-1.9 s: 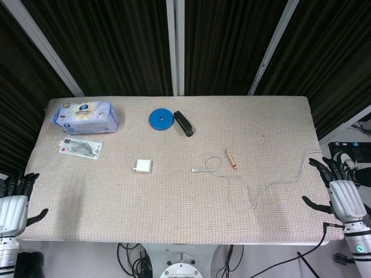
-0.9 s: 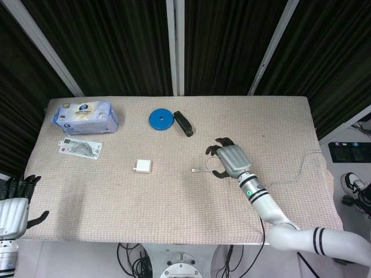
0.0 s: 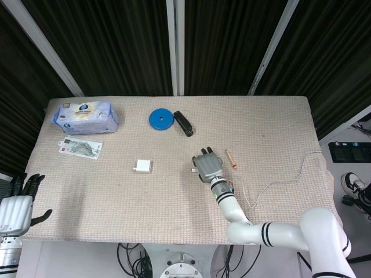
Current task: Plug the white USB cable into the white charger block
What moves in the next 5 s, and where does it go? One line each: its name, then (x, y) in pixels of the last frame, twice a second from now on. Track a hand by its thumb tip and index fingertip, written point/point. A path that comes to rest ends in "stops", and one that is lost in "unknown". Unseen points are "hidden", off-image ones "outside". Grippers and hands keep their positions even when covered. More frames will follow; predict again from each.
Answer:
white charger block: (143, 166) (143, 166) (143, 166) (143, 166) (143, 166) (143, 166) (143, 166) (143, 166) (143, 166) (143, 164) (146, 159)
left robot hand: (52, 210)/(44, 175) (51, 210)/(43, 176) (50, 211)/(43, 177) (50, 210)/(42, 176) (51, 208)/(46, 174) (72, 199)/(72, 166) (111, 181)/(118, 155) (134, 177)/(141, 157) (140, 174)/(145, 159) (140, 171)/(144, 157) (143, 167)/(146, 152)
right robot hand: (199, 175)/(194, 164) (199, 174)/(195, 166) (199, 173)/(197, 168) (199, 173)/(197, 168) (198, 172)/(196, 167) (201, 167)/(198, 161) (206, 159)/(204, 153) (210, 158)/(208, 153) (213, 158)/(211, 152) (214, 159)/(212, 154) (206, 162)/(204, 156)

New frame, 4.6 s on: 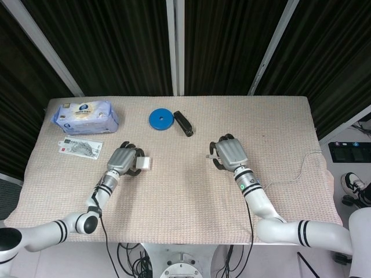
white charger block: (143, 163) (147, 158) (152, 156) (154, 157) (155, 158) (157, 158) (157, 158) (157, 158) (156, 158) (155, 158) (148, 158)
white USB cable: (259, 175) (256, 175) (248, 177) (245, 177) (243, 177) (242, 177) (241, 177) (241, 177) (241, 177) (240, 177) (237, 176)
left robot hand: (140, 170)/(144, 156) (144, 166)/(146, 151) (150, 164)/(152, 149) (151, 165)/(154, 150) (153, 166)/(156, 151) (154, 166)/(157, 151) (154, 166)/(158, 151) (154, 166)/(158, 151) (154, 166)/(158, 152) (154, 166)/(157, 152) (146, 166)/(150, 151)
right robot hand: (214, 159)/(212, 154) (204, 162)/(202, 157) (184, 164)/(182, 158) (178, 163)/(175, 158) (173, 162)/(171, 157) (171, 162)/(168, 157) (170, 162)/(167, 156) (169, 161)/(167, 156) (168, 161)/(166, 156) (169, 164)/(164, 153) (179, 165)/(170, 139)

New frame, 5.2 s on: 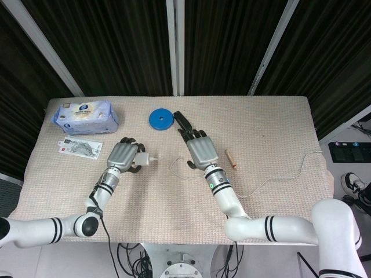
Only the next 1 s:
left robot hand: (140, 166)/(144, 152) (137, 162)/(140, 143) (78, 166)/(76, 140)
right robot hand: (188, 162)/(179, 130) (219, 157)/(212, 123) (259, 162)/(257, 130)

